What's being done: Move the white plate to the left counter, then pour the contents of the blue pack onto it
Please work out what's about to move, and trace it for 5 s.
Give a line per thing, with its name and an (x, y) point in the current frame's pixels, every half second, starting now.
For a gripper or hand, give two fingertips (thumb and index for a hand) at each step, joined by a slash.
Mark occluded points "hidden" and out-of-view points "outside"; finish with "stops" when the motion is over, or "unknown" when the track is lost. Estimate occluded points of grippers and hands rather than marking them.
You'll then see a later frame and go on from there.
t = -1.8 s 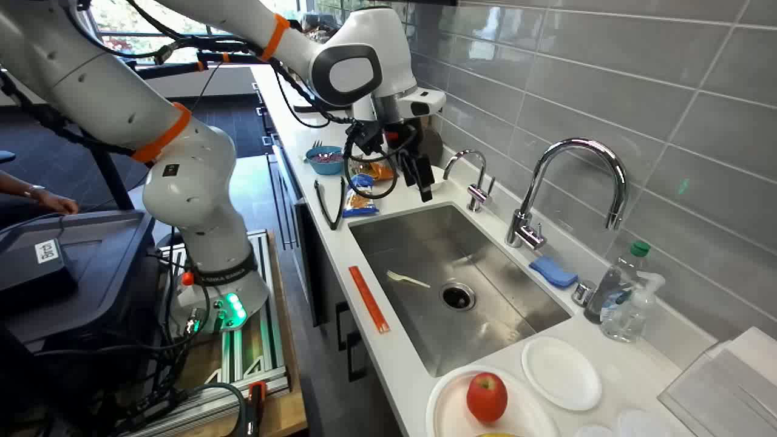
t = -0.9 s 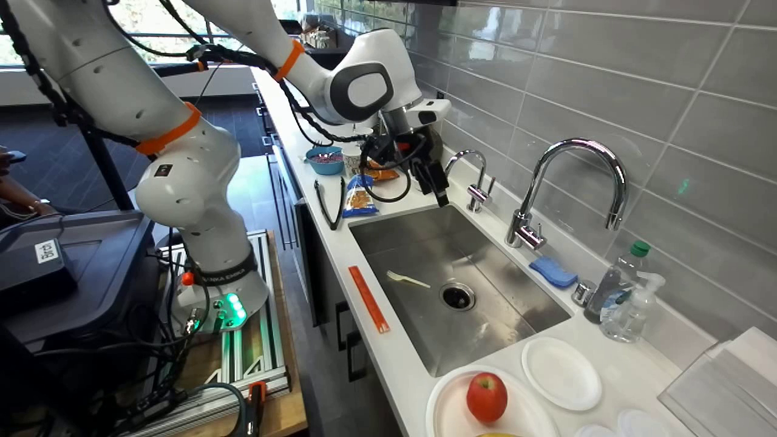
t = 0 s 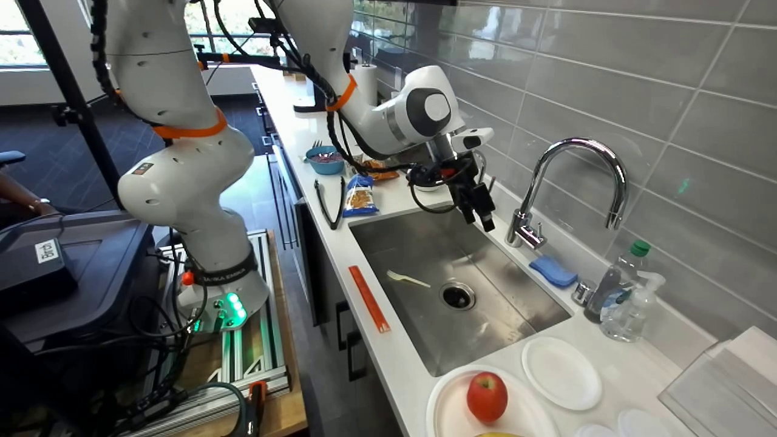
small white plate: (561, 373) (561, 373) (561, 373) (561, 373) (561, 373) (561, 373) (561, 373) (566, 377) (575, 379) stops
human hand: outside (6, 144)/(11, 149) (15, 159)/(23, 163) (22, 172)/(34, 176) (27, 181)/(39, 185) (29, 185)/(43, 190) (31, 188)/(46, 192) (32, 190)/(47, 195) (31, 190)/(45, 194) (22, 179)/(35, 184) (25, 182)/(37, 187)
gripper: (490, 230)/(472, 224) (498, 235)/(481, 231) (520, 273)/(502, 268) (530, 299)/(510, 290) (538, 319)/(516, 309) (543, 332)/(521, 320) (550, 341)/(527, 329) (549, 347)/(538, 341) (537, 350)/(537, 350) (536, 347)/(536, 347) (554, 334)/(544, 327)

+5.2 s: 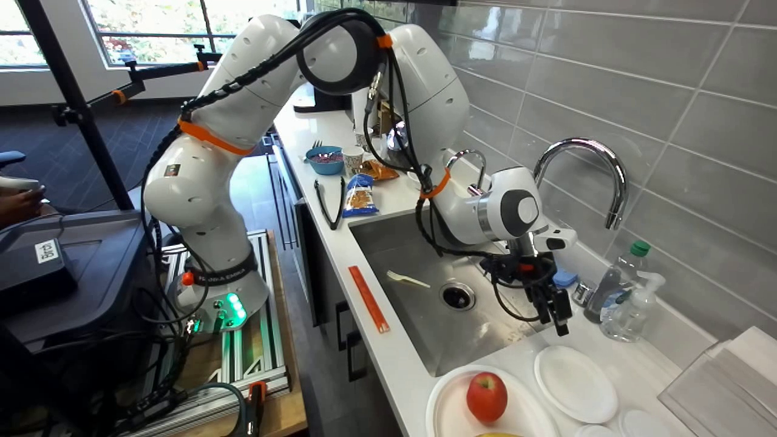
small white plate: (575, 385) (575, 385) (575, 385) (578, 389) (575, 391) (558, 360) (512, 319) (467, 277) (437, 242) (414, 222) (401, 205)
human hand: (30, 188)/(43, 193) (35, 198)/(50, 203) (36, 202)/(52, 207) (36, 204)/(52, 209) (24, 185)/(37, 190) (43, 202)/(52, 209) (47, 206)/(56, 214) stops
gripper: (563, 334)/(546, 323) (569, 346)/(546, 329) (569, 357)/(549, 339) (564, 362)/(554, 353) (559, 358)/(558, 357) (549, 332)/(549, 331) (493, 295)/(493, 294) (450, 255)/(449, 255) (419, 227)/(418, 227) (393, 209)/(393, 209) (381, 191)/(380, 191)

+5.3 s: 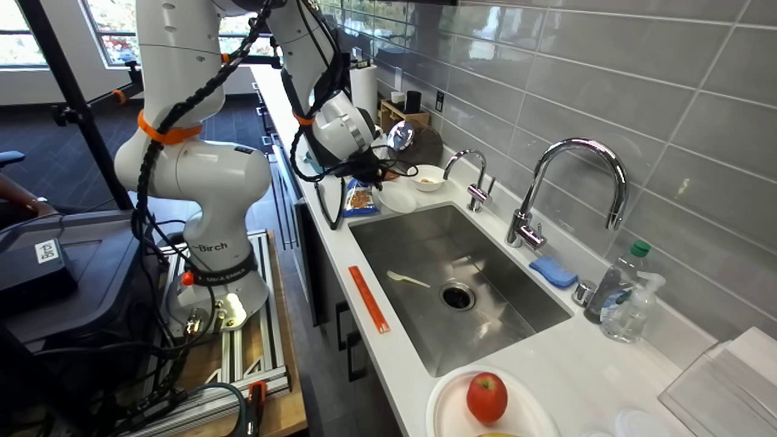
gripper: (380, 189)/(379, 189) (379, 190)/(379, 190) (376, 190)/(376, 190) (371, 188)/(371, 188) (372, 189)/(369, 189) (386, 179)/(371, 183) (403, 165)/(381, 172) (398, 181)/(374, 187) (374, 202)/(348, 207) (360, 194)/(334, 199) (355, 188)/(330, 193)

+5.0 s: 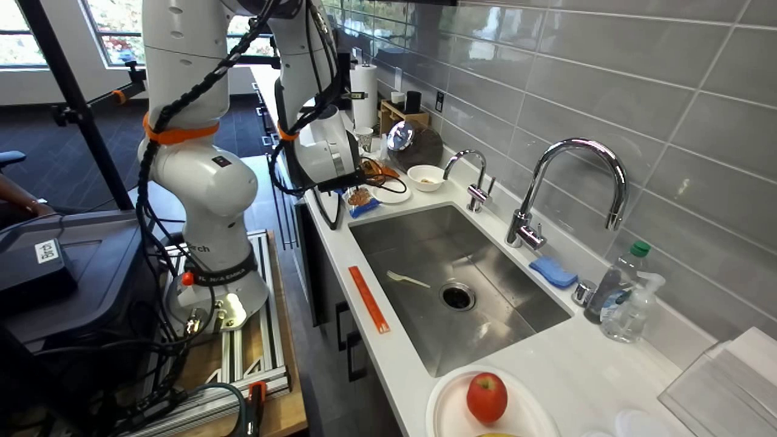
blue snack pack: (357, 195) (357, 195) (359, 195) (360, 195) (361, 195) (361, 195) (361, 195) (362, 195) (364, 194) (366, 192) (369, 181)
gripper: (355, 188)/(330, 193) (359, 185)/(335, 190) (359, 185)/(347, 188) (356, 187)/(355, 187) (358, 186)/(356, 186) (361, 183)/(345, 186) (367, 180)/(343, 185) (364, 184)/(349, 187) (358, 186)/(357, 187) (359, 186)/(359, 186) (361, 172)/(361, 172)

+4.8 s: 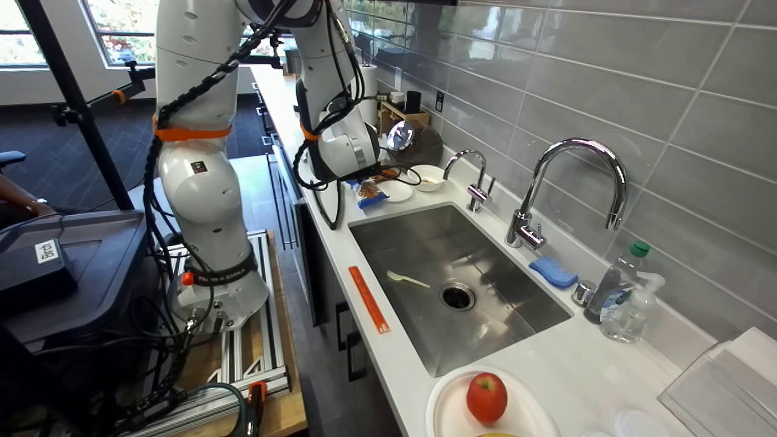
blue snack pack: (367, 188) (380, 169) (393, 158) (394, 162) (391, 171) (393, 170) (395, 164) (397, 161) (400, 157) (400, 153) (399, 150)
gripper: (360, 179)/(359, 179) (369, 161)/(368, 161) (387, 144)/(387, 144) (384, 155)/(383, 155) (382, 161)/(382, 161) (384, 161)/(384, 161) (385, 156)/(384, 156) (386, 153)/(386, 153) (390, 151)/(390, 151) stops

